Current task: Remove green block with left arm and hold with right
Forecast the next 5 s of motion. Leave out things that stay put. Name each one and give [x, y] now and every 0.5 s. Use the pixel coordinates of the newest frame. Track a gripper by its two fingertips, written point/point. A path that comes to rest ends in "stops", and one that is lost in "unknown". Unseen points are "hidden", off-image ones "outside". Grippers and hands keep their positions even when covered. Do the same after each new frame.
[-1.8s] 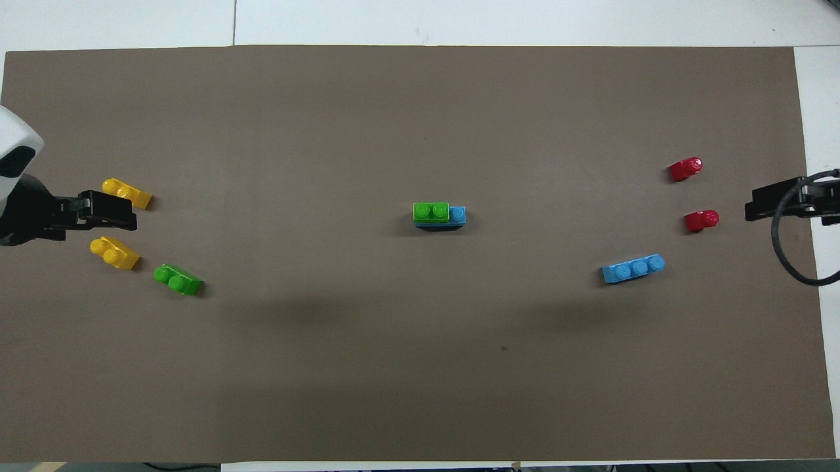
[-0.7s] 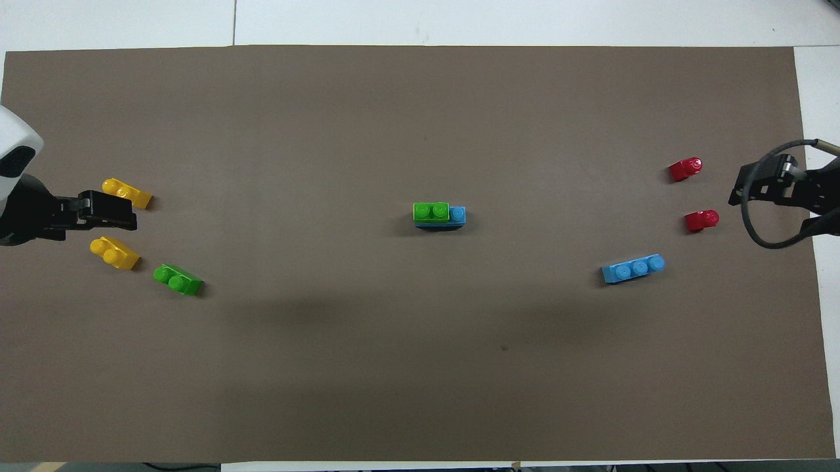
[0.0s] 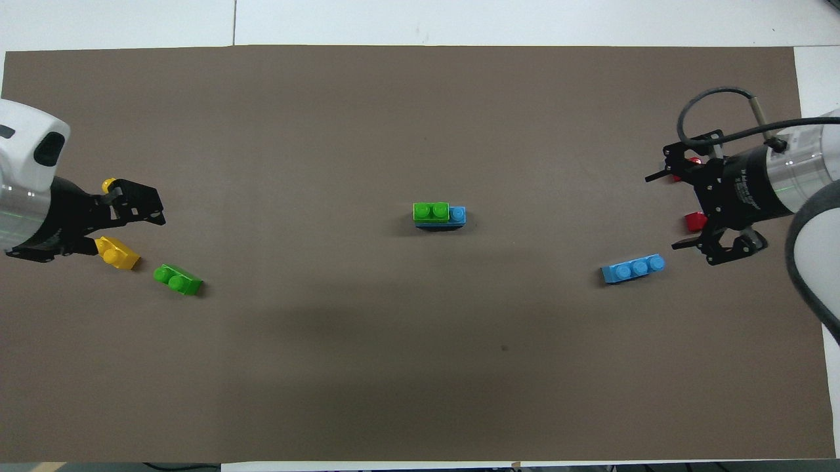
robot's left gripper: [156, 216]/[93, 245] [250, 209]/[209, 262] [304, 206]/[287, 267] [355, 197]/[347, 253] [381, 182]/[380, 235] [397, 179]/[403, 228] [404, 179]/[414, 227] [409, 183]/[419, 230] [412, 189]/[422, 235] [415, 193]/[425, 238] [416, 201]/[423, 230]
robot's right gripper: [676, 241]/[651, 180] [573, 219]/[565, 161] [524, 226]/[519, 173] [507, 233]/[503, 182] [481, 243]/[479, 194] [467, 245]/[466, 199] [463, 242]/[463, 197] [458, 242]/[458, 198] [452, 237]/[451, 204] [451, 230]/[450, 213] [450, 230]/[450, 213]

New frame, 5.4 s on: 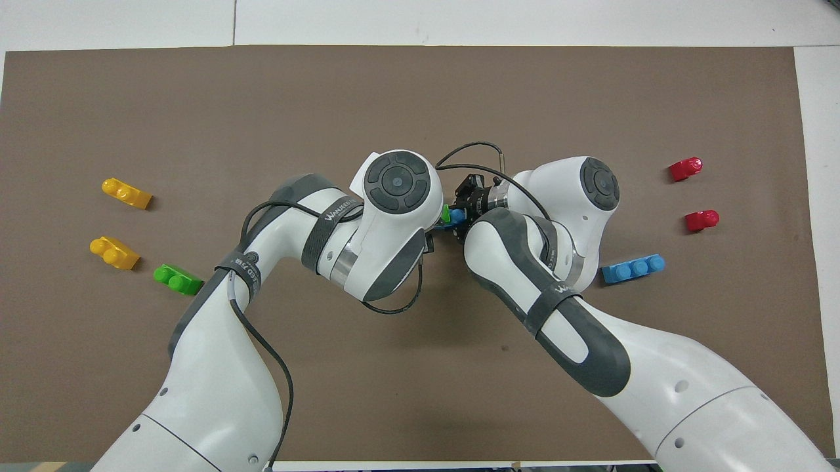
green block: [433, 215] [391, 201] [327, 193] [213, 203] [194, 221] stops
long blue block: [441, 219] [442, 214] [470, 205] [588, 175] [641, 194] [629, 198] [619, 198] stops
robot's left gripper: [418, 208]/[422, 225] [376, 186]/[381, 206] [285, 177]/[284, 197] [206, 190]/[200, 208] [191, 207]/[182, 223] [195, 209]/[187, 224] [196, 207]/[187, 224] [196, 184]/[171, 223] [176, 170]/[136, 202] [154, 177]/[98, 191] [123, 205]/[57, 213]
robot's right gripper: [450, 226]/[450, 210] [451, 223]/[451, 207] [483, 197]/[482, 180] [597, 182]/[593, 165] [653, 201]/[648, 184] [633, 202]/[629, 186] [629, 204]/[625, 188] [646, 202]/[635, 159] [713, 186]/[686, 135] [772, 182]/[713, 158] [800, 189]/[733, 183]

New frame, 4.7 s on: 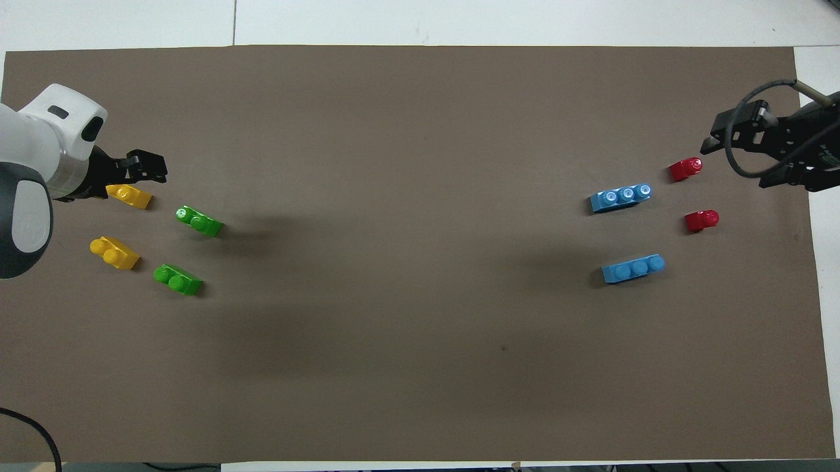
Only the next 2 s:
robot's left gripper: [145, 187]/[84, 196] [117, 209]/[49, 217] stops
robot's right gripper: [793, 188]/[728, 176] [807, 191]/[738, 194] [815, 201]/[744, 207] [820, 196]/[748, 203] [823, 196]/[750, 202]

